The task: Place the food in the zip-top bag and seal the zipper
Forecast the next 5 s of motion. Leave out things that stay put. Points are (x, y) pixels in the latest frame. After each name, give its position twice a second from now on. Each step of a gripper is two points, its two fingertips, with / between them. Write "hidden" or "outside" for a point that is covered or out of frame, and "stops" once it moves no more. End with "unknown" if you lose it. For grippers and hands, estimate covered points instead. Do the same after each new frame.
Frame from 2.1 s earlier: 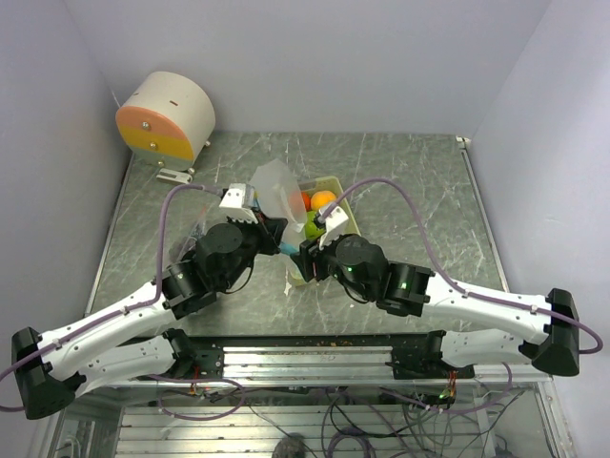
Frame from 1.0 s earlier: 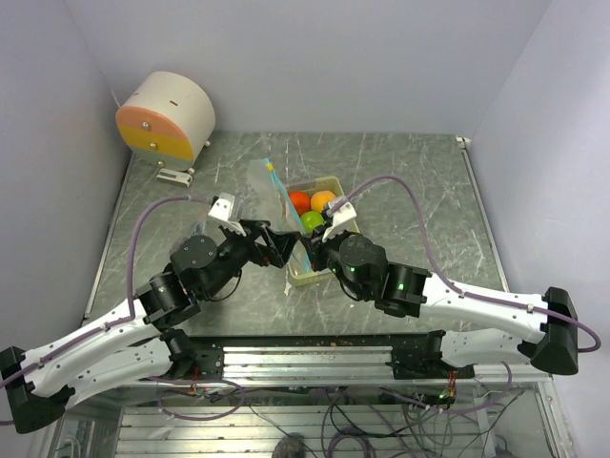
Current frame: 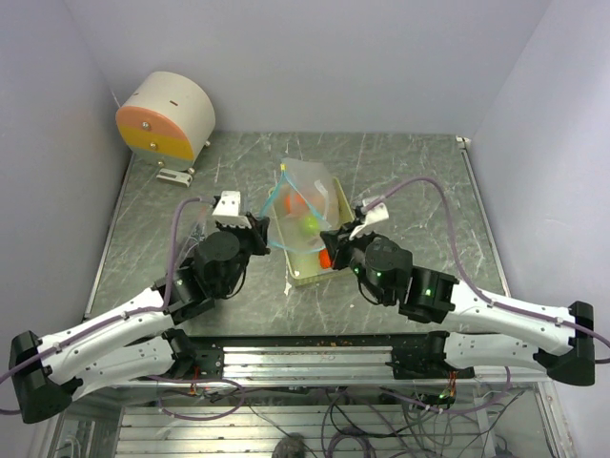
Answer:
clear zip-top bag with blue zipper: (302, 205) (261, 199) (246, 212) (251, 221) (241, 224) (239, 232) stops
robot's left gripper: (267, 217)/(267, 217) (232, 211)/(232, 211) (234, 230)/(234, 230) (252, 231)/(252, 231) (218, 227)/(218, 227) (214, 230)/(214, 230) (227, 227)/(227, 227) (219, 223)/(219, 223) (220, 222)/(220, 222) (222, 222)/(222, 222) (226, 224)/(226, 224)
robot's right gripper: (322, 231)/(324, 231) (304, 229)/(305, 229) (286, 228)/(301, 226) (267, 216)/(283, 212) (295, 208)/(305, 208) (262, 224)/(276, 219) (284, 207)/(313, 196) (306, 214)/(338, 211) (299, 227)/(329, 226) (301, 227)/(325, 227) (307, 219)/(331, 216)

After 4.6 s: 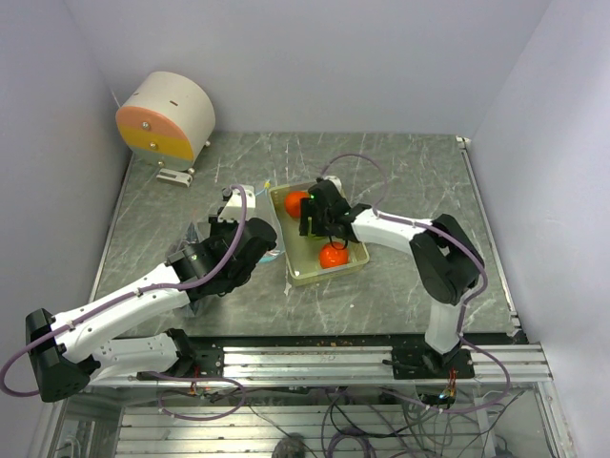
green fruit: (315, 228) (305, 222) (286, 215) hidden hidden hidden hidden hidden hidden hidden hidden
red-orange tomato: (333, 255) (333, 255) (333, 255) (333, 255) (333, 255) (332, 255) (328, 257) (305, 244) (276, 227) hidden (257, 253)
robot's left gripper: (222, 222)/(222, 222) (230, 223)/(230, 223) (237, 223)/(237, 223) (236, 222)/(236, 222) stops
robot's right gripper: (303, 228)/(326, 228) (304, 221)/(323, 214) (266, 237)/(283, 224) (264, 221)/(293, 210) (305, 215)/(336, 212) (315, 254)/(347, 250) (316, 260)/(339, 257) (298, 235)/(317, 225) (263, 253)/(277, 239) (252, 220)/(279, 208) (290, 208)/(319, 199)

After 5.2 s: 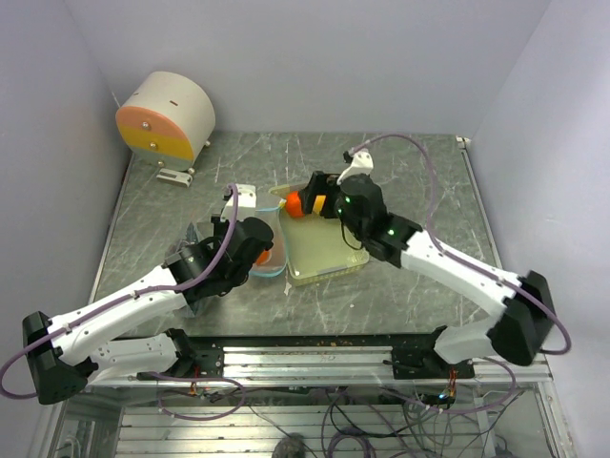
red-orange round fruit: (297, 203) (297, 204) (296, 203) (304, 195) (289, 229) (272, 241) (268, 219) (271, 244) (271, 258) (270, 261) (267, 264)
robot's left gripper: (232, 223)/(232, 223) (228, 223)/(228, 223) (227, 223)/(227, 223) (228, 223)/(228, 223) (230, 222)/(230, 222) (229, 220)/(229, 220) (236, 220)/(236, 220) (244, 218)/(244, 218) stops
robot's right gripper: (300, 192)/(332, 192) (285, 195)/(315, 194) (285, 210)/(311, 207) (297, 197)/(317, 194) (283, 247)/(295, 229) (265, 263)/(278, 248) (257, 231)/(278, 222) (257, 235)/(290, 222) (269, 236)/(302, 222) (310, 194)/(344, 193) (308, 195)/(340, 192)

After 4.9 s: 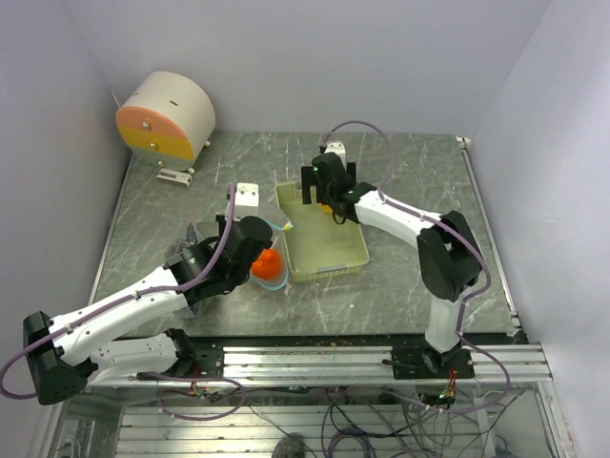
yellow-orange fruit: (330, 199) hidden hidden (293, 253) (276, 257) hidden hidden hidden hidden hidden hidden
robot's right gripper: (309, 193)/(340, 190) (315, 203)/(344, 198) (324, 207)/(347, 204) (296, 239)/(313, 224) (269, 279)/(283, 261) (253, 229)/(276, 220) (260, 240)/(291, 227) (280, 245)/(311, 236) (286, 222)/(311, 225) (270, 217)/(294, 225) (274, 218)/(294, 226)

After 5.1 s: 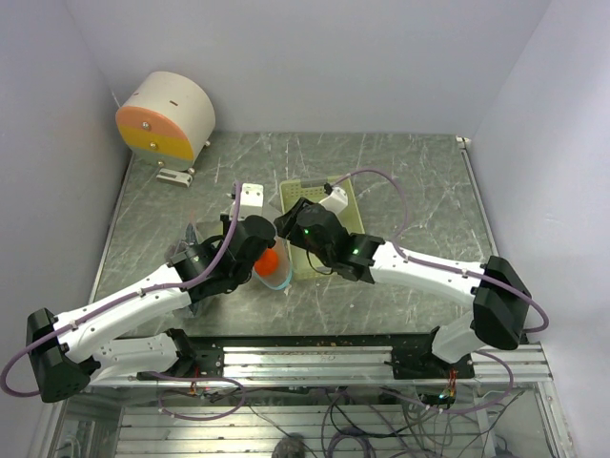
clear zip-top bag with blue zipper: (247, 246) (250, 243) (265, 233) (280, 214) (281, 252) (291, 259) (293, 273) (304, 269) (301, 270) (292, 268) (290, 272)
green fruit: hidden hidden hidden (259, 217) (252, 276) (262, 273) (263, 295) (274, 289) (273, 296) (266, 295) (265, 298)
red-orange tomato: hidden hidden hidden (274, 211) (269, 256) (279, 255) (279, 275) (289, 268) (284, 272) (274, 271) (273, 274)
red-orange round fruit: (265, 260) (269, 258) (277, 241) (295, 212) (296, 248) (301, 244) (301, 259) (311, 254) (303, 253) (291, 251) (289, 256)
yellow-orange fruit: hidden hidden (255, 247) (280, 233) (286, 273) (301, 273) (305, 286) (314, 281) (312, 279) (304, 274) (302, 278)
robot's left gripper: (246, 223)/(246, 223) (247, 223)/(247, 223) (224, 206)/(262, 214) (198, 192)/(238, 209) (230, 215)/(257, 252) (261, 223)/(280, 263) (290, 230)/(302, 262) (300, 245)/(300, 245) (286, 241)/(286, 241) (278, 246)/(278, 246) (272, 249)/(272, 249)
robot's right gripper: (277, 220)/(291, 226) (281, 217)/(282, 218) (281, 188)/(282, 189) (260, 169)/(262, 169) (268, 209)/(268, 208) (275, 226)/(275, 224) (278, 234)/(278, 233) (281, 232)/(281, 230) (283, 220)/(286, 209) (295, 240)/(299, 213) (283, 244)/(281, 220)

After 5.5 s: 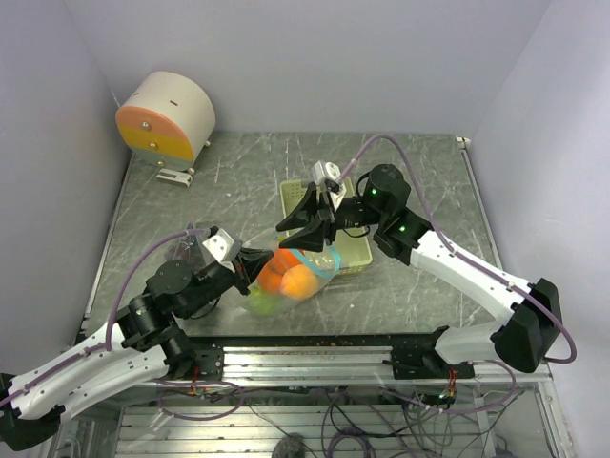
clear zip-top bag with blue zipper: (288, 277) (291, 280) (287, 279) (287, 282) (297, 278) (288, 284) (276, 289) (265, 290) (260, 285) (267, 275) (274, 268)
green fruit: (263, 301) (269, 306) (260, 306) (261, 310) (279, 302) (275, 308) (264, 312) (259, 313) (263, 307) (275, 295) (290, 290)
red-orange tomato: (271, 278) (276, 281) (269, 282) (270, 285) (283, 279) (278, 284) (267, 289) (259, 288) (259, 282) (268, 272) (279, 267)
red-orange round fruit: (287, 261) (292, 260) (285, 261) (284, 262) (292, 259) (285, 264) (277, 267) (269, 267) (269, 261) (276, 248) (283, 244)
yellow-orange fruit: (299, 282) (303, 285) (298, 284) (301, 284) (311, 275) (307, 272) (298, 278) (290, 281) (289, 276) (293, 269) (291, 266)
robot's left gripper: (273, 252)/(273, 252) (274, 252)/(274, 252) (273, 252)/(273, 252) (279, 250)/(282, 254) (284, 240)/(299, 256) (295, 248)/(295, 248) (284, 252)/(284, 252) (266, 251)/(266, 251) (249, 243)/(249, 243) (237, 245)/(237, 245) (203, 213)/(235, 239)
robot's right gripper: (279, 244)/(276, 229) (275, 239)/(274, 232) (278, 236)/(278, 234) (280, 236)/(280, 235) (281, 241)/(280, 239) (282, 242)/(282, 240) (279, 245)/(278, 243) (278, 252)/(277, 250) (286, 248)/(286, 246) (296, 243)/(295, 241) (292, 239)/(291, 237)

